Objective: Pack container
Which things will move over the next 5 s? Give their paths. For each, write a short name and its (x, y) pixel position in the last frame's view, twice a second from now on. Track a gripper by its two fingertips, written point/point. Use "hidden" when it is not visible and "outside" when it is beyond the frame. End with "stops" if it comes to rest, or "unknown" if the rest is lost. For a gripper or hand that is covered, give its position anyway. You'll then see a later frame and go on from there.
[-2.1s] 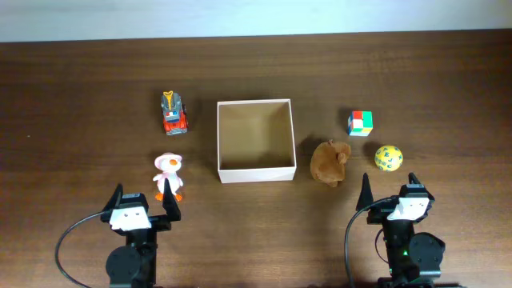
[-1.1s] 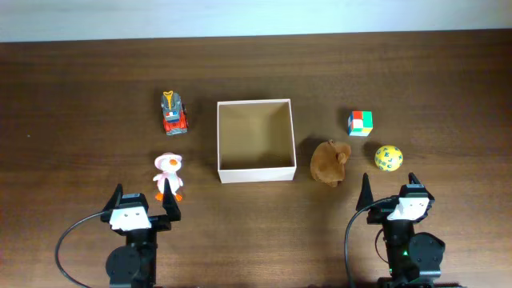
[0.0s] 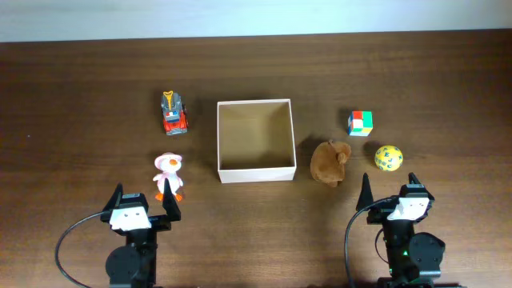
robot's right gripper: (366, 175)/(409, 174) (366, 173)/(410, 172) (379, 157)/(427, 157) (385, 89)/(435, 90) (364, 90)/(405, 88) (354, 98)/(391, 93) (346, 114)/(380, 111) (341, 121)/(374, 120) (344, 120)/(369, 120) (347, 121)/(366, 121) (349, 122)/(366, 122)

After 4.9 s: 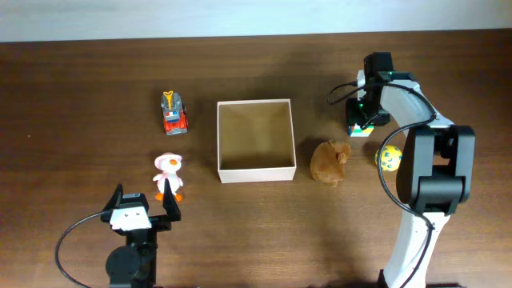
multicolored puzzle cube: (361, 124) (363, 123) (366, 106) (329, 89) (297, 99) (278, 108) (276, 113) (274, 118) (276, 128) stops
robot's right gripper: (349, 121)/(366, 121) (352, 120)/(368, 120) (353, 100)/(370, 100) (313, 84)/(331, 82) (275, 97)/(293, 93) (258, 100)/(277, 96) (259, 116)/(276, 114) (261, 113)/(279, 111) (262, 113)/(282, 110) (262, 114)/(282, 111) (257, 128)/(273, 123)

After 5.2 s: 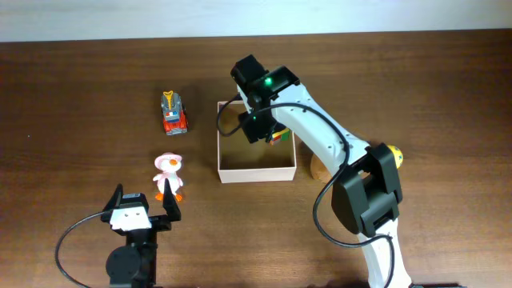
multicolored puzzle cube: (276, 132) (276, 132) (281, 130) (288, 126) stops
robot's right gripper: (251, 136)/(267, 129) (249, 141)/(264, 132) (254, 135)/(268, 127) (260, 135)/(277, 125) (256, 107)/(282, 97) (308, 97)/(350, 91) (319, 89)/(363, 86) (365, 120)/(419, 125) (345, 134)/(386, 141) (328, 139)/(365, 147) (323, 150)/(359, 159)

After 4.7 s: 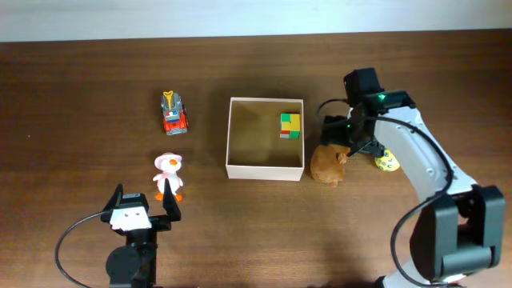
brown plush animal: (330, 163) (328, 163) (328, 164) (331, 163) (335, 153) (331, 127) (296, 128) (283, 134) (288, 139) (291, 142) (291, 145)
robot's right gripper: (325, 142)/(361, 151) (318, 153)/(354, 162) (315, 156)/(349, 164) (323, 159)/(340, 164) (327, 148)/(342, 151) (327, 113)/(344, 116) (280, 125)/(301, 123) (266, 132)/(283, 129) (273, 134)/(289, 131) (281, 136)/(297, 135) (282, 145)/(299, 144)

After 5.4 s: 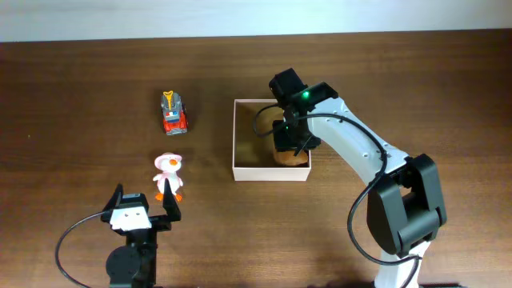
robot's left gripper: (122, 186)/(165, 180) (122, 186)/(165, 180) (122, 186)/(165, 180) (122, 186)/(165, 180) (122, 186)/(165, 180) (122, 186)/(165, 180) (124, 182)/(167, 178) (92, 123)/(144, 116) (124, 70)/(168, 67) (146, 83)/(183, 82) (154, 96)/(187, 93)
robot's right gripper: (282, 146)/(297, 145) (278, 150)/(302, 148) (272, 146)/(303, 144) (276, 112)/(313, 108) (343, 90)/(386, 95) (362, 89)/(405, 97) stops

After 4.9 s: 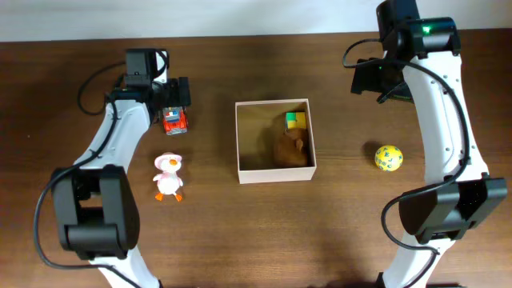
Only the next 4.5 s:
robot's left gripper: (152, 92)/(186, 90) (159, 107)/(189, 103) (161, 111)/(190, 106) (162, 111)/(189, 107) (152, 88)/(181, 85) (147, 85)/(176, 82) (156, 95)/(183, 91) (162, 107)/(187, 104) (163, 110)/(188, 106) (166, 109)/(187, 107)

